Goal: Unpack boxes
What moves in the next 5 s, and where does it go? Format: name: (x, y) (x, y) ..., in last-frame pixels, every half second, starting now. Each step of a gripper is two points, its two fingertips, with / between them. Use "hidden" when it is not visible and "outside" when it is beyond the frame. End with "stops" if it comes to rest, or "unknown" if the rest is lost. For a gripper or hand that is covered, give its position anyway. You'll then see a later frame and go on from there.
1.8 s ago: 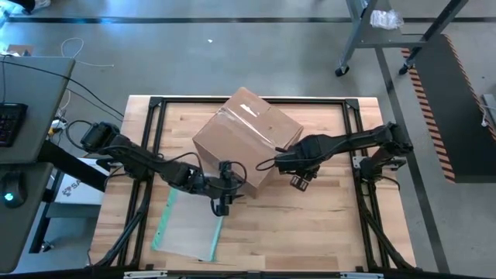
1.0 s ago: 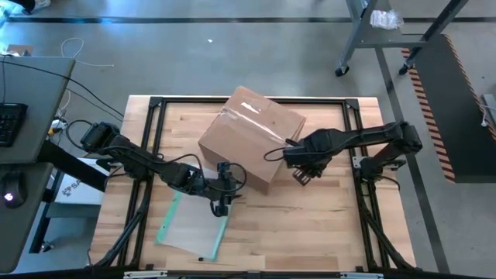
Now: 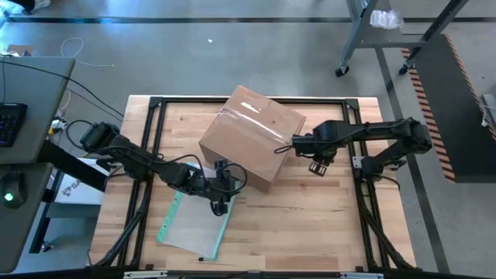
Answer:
robot's left gripper: (240, 181)/(240, 190) (242, 175)/(242, 185) (242, 179)/(242, 189) (242, 182)/(241, 192) (242, 184)/(241, 193) (242, 183)/(241, 193) (242, 181)/(242, 191) (245, 178)/(245, 187) (248, 177)/(249, 187) (249, 174)/(251, 184) (231, 153)/(234, 162)
robot's right gripper: (324, 157)/(327, 151) (321, 156)/(323, 150) (321, 154)/(324, 147) (321, 156)/(324, 150) (329, 161)/(331, 155) (326, 156)/(329, 150) (325, 158)/(327, 152) (318, 162)/(320, 156) (317, 166)/(318, 160) (312, 177)/(313, 170) (296, 178)/(299, 172)

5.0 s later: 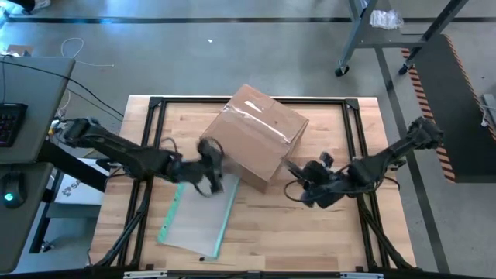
taped brown cardboard box: (253, 138) (253, 138) (248, 136) (246, 134) (250, 134) (260, 138) (265, 139) (265, 139) (264, 138) (259, 135) (258, 134)
clear pouch with teal edges: (198, 211) (198, 211) (197, 212) (197, 213) (199, 215) (207, 215) (210, 214) (210, 214) (210, 214) (210, 214) (210, 224)
robot's left gripper: (231, 153)/(234, 162) (198, 106)/(198, 107) (215, 130)/(215, 130) (203, 129)/(203, 129) (218, 151)/(218, 151) (250, 171)/(250, 171) (229, 140)/(229, 140) (204, 119)/(204, 119) (208, 115)/(208, 115) (212, 139)/(212, 139) (222, 170)/(222, 170)
robot's right gripper: (296, 178)/(299, 172) (291, 160)/(296, 157) (279, 158)/(284, 155) (283, 133)/(288, 130) (300, 114)/(306, 110) (290, 124)/(294, 120) (279, 108)/(283, 105) (273, 113)/(277, 108) (290, 153)/(294, 148) (285, 159)/(290, 156) (301, 138)/(307, 135)

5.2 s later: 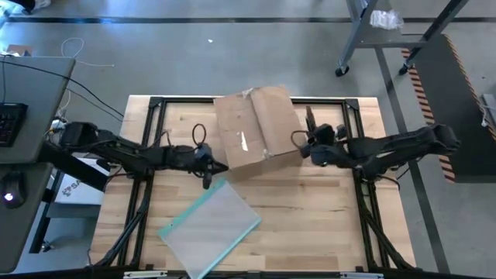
taped brown cardboard box: (259, 134) (270, 136) (270, 136) (271, 136) (272, 136) (276, 139) (279, 141) (279, 142) (280, 141) (282, 141) (288, 144)
robot's left gripper: (229, 168)/(229, 168) (247, 176)/(247, 176) (247, 177)/(247, 177) (246, 171)/(246, 171) (248, 171)/(248, 171) (248, 170)/(248, 170) (249, 177)/(249, 177) (249, 177)/(249, 177) (250, 173)/(250, 173) (253, 173)/(253, 173) (254, 172)/(254, 172)
robot's right gripper: (307, 131)/(313, 128) (304, 167)/(309, 162) (322, 185)/(328, 181) (319, 182)/(325, 178) (314, 186)/(319, 182) (316, 189)/(321, 184) (320, 196)/(325, 191) (323, 194)/(329, 190) (319, 195)/(324, 190) stops

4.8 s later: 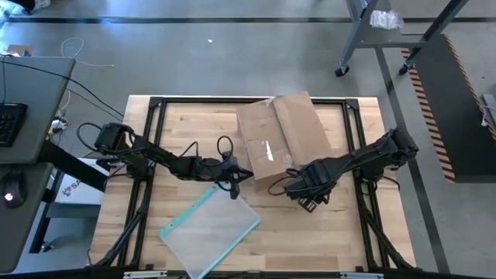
taped brown cardboard box: (284, 142) (295, 148) (292, 158) (278, 155) (267, 149) (263, 139) (256, 141) (249, 142) (243, 143) stops
robot's left gripper: (254, 173)/(254, 173) (254, 171)/(254, 171) (247, 166)/(247, 166) (270, 168)/(270, 168) (279, 152)/(279, 152) (268, 130)/(268, 130) (257, 136)/(257, 136) (233, 134)/(233, 134) (223, 145)/(223, 145) (251, 162)/(249, 173) (263, 166)/(260, 182)
robot's right gripper: (318, 196)/(323, 191) (316, 199)/(320, 193) (328, 210)/(331, 203) (317, 193)/(318, 186) (320, 197)/(322, 190) (324, 206)/(328, 200) (298, 193)/(301, 187) (276, 177)/(280, 172) (274, 169)/(278, 164) (250, 181)/(252, 173) (248, 179)/(250, 171)

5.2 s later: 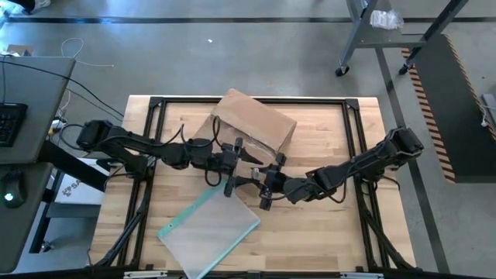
robot's left gripper: (263, 165)/(260, 180) (260, 169)/(259, 176) (225, 170)/(222, 177) (221, 174)/(218, 182) (222, 172)/(219, 180) (224, 170)/(221, 178) (233, 159)/(231, 174) (234, 163)/(234, 173) (261, 150)/(261, 154) stops
robot's right gripper: (248, 178)/(250, 171) (249, 180)/(253, 169) (256, 194)/(261, 179) (231, 191)/(234, 173) (220, 191)/(223, 172) (222, 180)/(224, 173) (286, 168)/(290, 164) (307, 168)/(311, 163) (305, 169)/(308, 164) (305, 166)/(308, 161) (308, 163)/(311, 157)

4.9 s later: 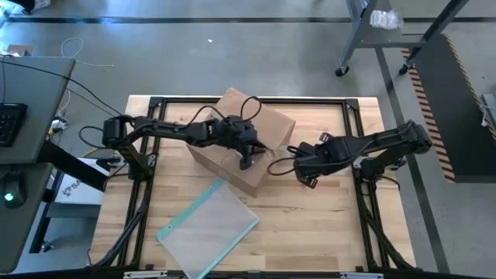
robot's left gripper: (264, 148)/(264, 151) (256, 158)/(255, 162) (246, 185)/(245, 188) (252, 184)/(251, 187) (252, 180)/(252, 184) (252, 181)/(251, 185) (252, 182)/(251, 186) (252, 183)/(252, 186) (252, 183)/(251, 187) (252, 184)/(251, 188) (240, 183)/(239, 186)
robot's right gripper: (309, 162)/(311, 156) (304, 166)/(306, 160) (302, 171)/(304, 165) (299, 176)/(300, 171) (300, 173)/(301, 172) (297, 179)/(305, 161) (286, 177)/(294, 164) (295, 168)/(298, 163) (305, 164)/(308, 158) (302, 160)/(304, 154) (300, 160)/(301, 154)

